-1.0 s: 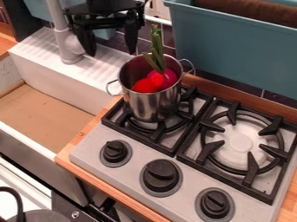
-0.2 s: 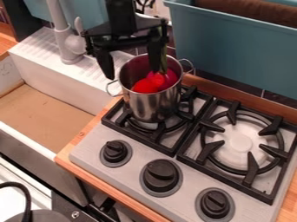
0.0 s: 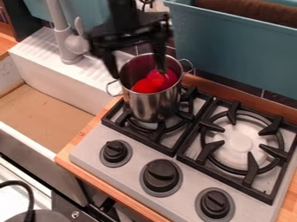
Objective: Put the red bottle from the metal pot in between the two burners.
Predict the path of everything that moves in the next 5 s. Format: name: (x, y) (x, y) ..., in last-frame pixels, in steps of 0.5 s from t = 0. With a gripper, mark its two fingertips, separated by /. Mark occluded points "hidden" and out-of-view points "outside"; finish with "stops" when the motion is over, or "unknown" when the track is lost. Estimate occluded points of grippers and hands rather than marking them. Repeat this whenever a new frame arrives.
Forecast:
red ketchup bottle: (145, 94) (145, 94) (145, 94) (145, 94) (142, 91) (137, 70) (149, 72) (178, 111) (186, 130) (187, 140) (188, 146)
black robot gripper: (116, 78)/(161, 69) (144, 87)/(183, 73) (144, 91)/(181, 80) (147, 87)/(168, 79) (138, 80)/(158, 71) (131, 53)/(149, 47) (144, 53)/(163, 47) (181, 97)/(200, 91) (188, 122)/(207, 119) (185, 136)/(203, 138) (181, 143)/(208, 143)

